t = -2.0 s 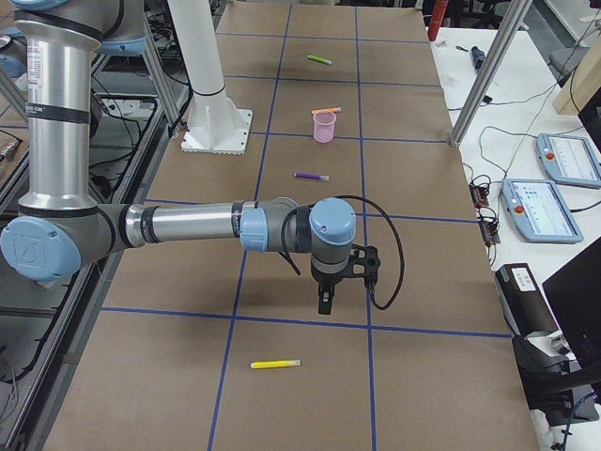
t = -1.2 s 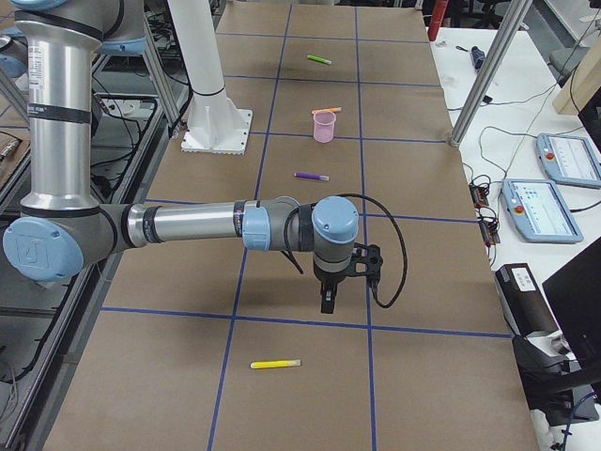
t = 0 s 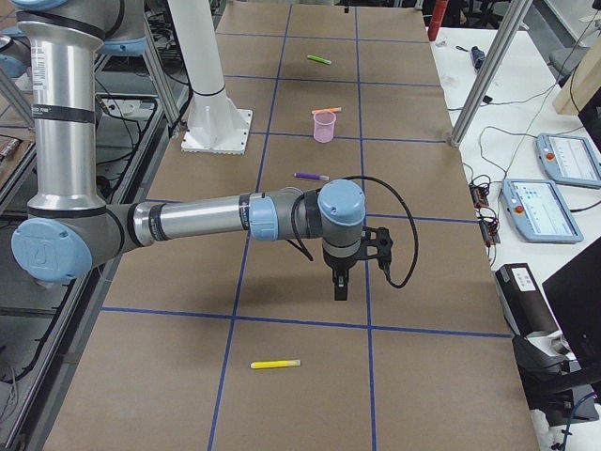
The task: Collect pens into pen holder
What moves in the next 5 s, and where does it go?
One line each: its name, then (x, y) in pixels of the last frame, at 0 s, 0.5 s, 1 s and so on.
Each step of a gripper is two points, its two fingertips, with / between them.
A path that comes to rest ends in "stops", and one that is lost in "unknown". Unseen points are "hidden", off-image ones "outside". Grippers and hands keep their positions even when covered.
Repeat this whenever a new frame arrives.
robot's left gripper: (349, 10)/(344, 18) (343, 29)/(340, 37) (336, 46)/(333, 55) (330, 54)/(326, 64) (329, 56)/(324, 65) (328, 58)/(324, 66) (328, 59)/(324, 66) (327, 61)/(323, 68) (324, 62)/(320, 69) stops

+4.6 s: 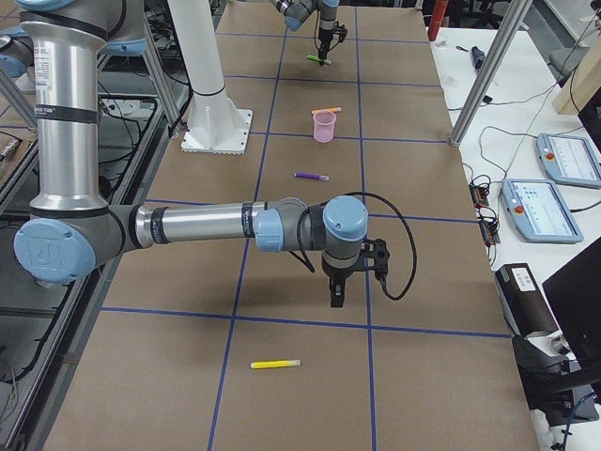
green pen: (319, 59) (319, 57) (319, 55) (328, 52) (339, 48) (345, 49) (350, 51) (354, 52) stops
robot's left gripper: (323, 64)/(320, 68) (319, 63)/(319, 65) (321, 60)/(320, 61) (333, 58)/(332, 60) (344, 52)/(343, 53) (356, 49)/(354, 50) (359, 53)/(357, 53) stops
robot's right gripper: (335, 268)/(335, 301) (335, 268)/(336, 300) (336, 268)/(336, 301) (330, 285)/(332, 318) (326, 297)/(329, 331) (317, 308)/(319, 341) (305, 331)/(306, 365) (296, 337)/(298, 370) (291, 341)/(293, 374) (288, 349)/(290, 379) (286, 352)/(288, 377)

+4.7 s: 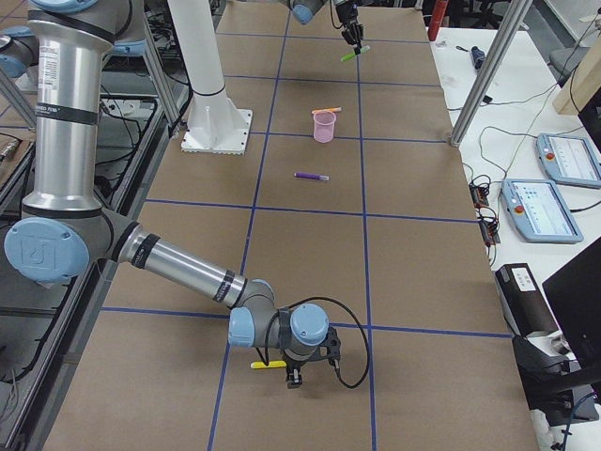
green pen: (355, 54) (355, 54) (355, 54) (354, 57) (351, 64) (349, 72) (342, 86) (336, 100) (333, 108) (330, 117) hidden
yellow pen: (275, 364) (275, 364) (276, 364) (281, 360) (296, 344) (312, 328) (324, 317) (330, 312) (331, 309) (333, 305) (342, 284)
robot's left gripper: (360, 57)/(358, 58) (360, 57)/(358, 58) (360, 57)/(358, 58) (361, 57)/(359, 58) (360, 63)/(358, 63) (353, 74)/(350, 75) (346, 93)/(343, 93) (340, 105)/(338, 105) (339, 111)/(337, 111) (335, 115)/(333, 115) (337, 112)/(330, 113)
robot's right gripper: (287, 351)/(289, 378) (286, 354)/(287, 375) (286, 360)/(287, 369) (289, 359)/(290, 365) (303, 340)/(304, 346) (326, 318)/(327, 324) (337, 310)/(339, 316) (340, 304)/(341, 310) (340, 302)/(342, 308) (342, 299)/(344, 305) (346, 292)/(348, 297)

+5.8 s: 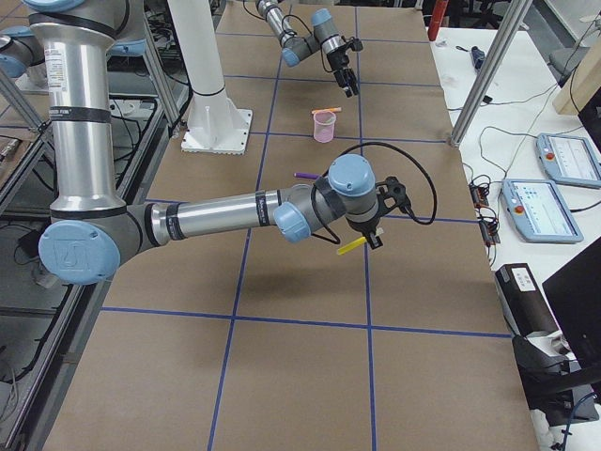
yellow pen: (360, 241) (375, 212) (376, 183) (371, 155) (365, 126) (361, 121) (357, 117) stops
robot's left gripper: (356, 98)/(349, 99) (360, 81)/(358, 86) (353, 73)/(355, 83) (346, 75)/(348, 88) (336, 87)/(338, 100) (333, 98)/(335, 109) (332, 105)/(333, 112) (331, 108)/(332, 114) stops
robot's right gripper: (368, 235)/(371, 240) (385, 200)/(388, 204) (389, 165)/(392, 170) (380, 139)/(382, 144) (371, 117)/(373, 121) (364, 110)/(366, 114) stops

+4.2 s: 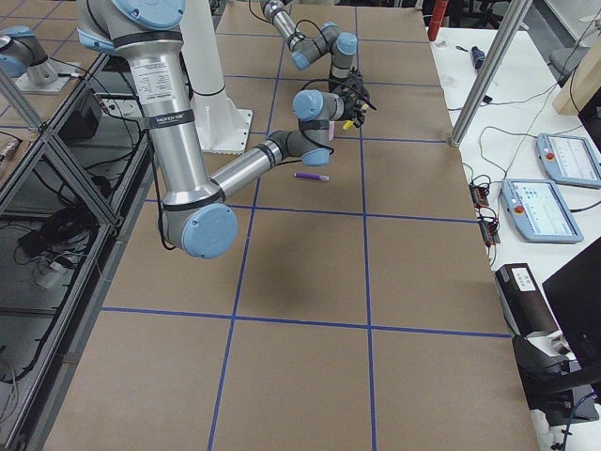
yellow pen: (356, 116) (356, 116) (356, 116) (356, 116) (348, 102) (342, 94) (338, 97) (334, 101) hidden hidden hidden
orange pen: hidden hidden hidden hidden hidden (358, 77) (362, 73) (363, 72) (364, 72) (366, 71) (371, 69)
robot's left gripper: (329, 110)/(330, 116) (329, 111)/(330, 115) (329, 112)/(330, 115) (331, 111)/(332, 113) (347, 96)/(347, 98) (363, 79)/(363, 80) (366, 75)/(366, 77) (367, 75)/(367, 76) (367, 75)/(367, 76) (369, 73)/(370, 75) (379, 69)/(378, 70)
robot's right gripper: (361, 109)/(363, 113) (361, 109)/(363, 113) (361, 109)/(363, 113) (360, 107)/(363, 110) (355, 92)/(358, 96) (347, 85)/(349, 89) (341, 91)/(344, 94) (337, 96)/(339, 98) (332, 97)/(337, 103) (327, 89)/(339, 105) (335, 90)/(344, 108)

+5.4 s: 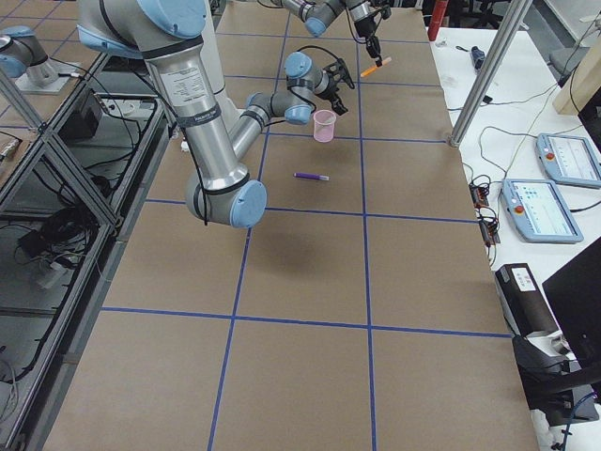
orange pen: (376, 67) (372, 71) (368, 75) stops
purple pen: (312, 176) (312, 176) (312, 176) (312, 176) (312, 176) (312, 176) (312, 176) (312, 176) (312, 175) (316, 170) (320, 166)
robot's left gripper: (380, 67)/(379, 67) (377, 69)/(375, 70) (372, 76)/(370, 77) stops
robot's right gripper: (345, 110)/(348, 130) (341, 138)/(338, 156) (335, 155)/(330, 172) (331, 162)/(327, 179) (322, 166)/(319, 182) (320, 170)/(317, 183) (318, 172)/(316, 183) (317, 173)/(315, 182) (317, 175)/(316, 181) (317, 174)/(316, 177) (325, 166)/(324, 169)

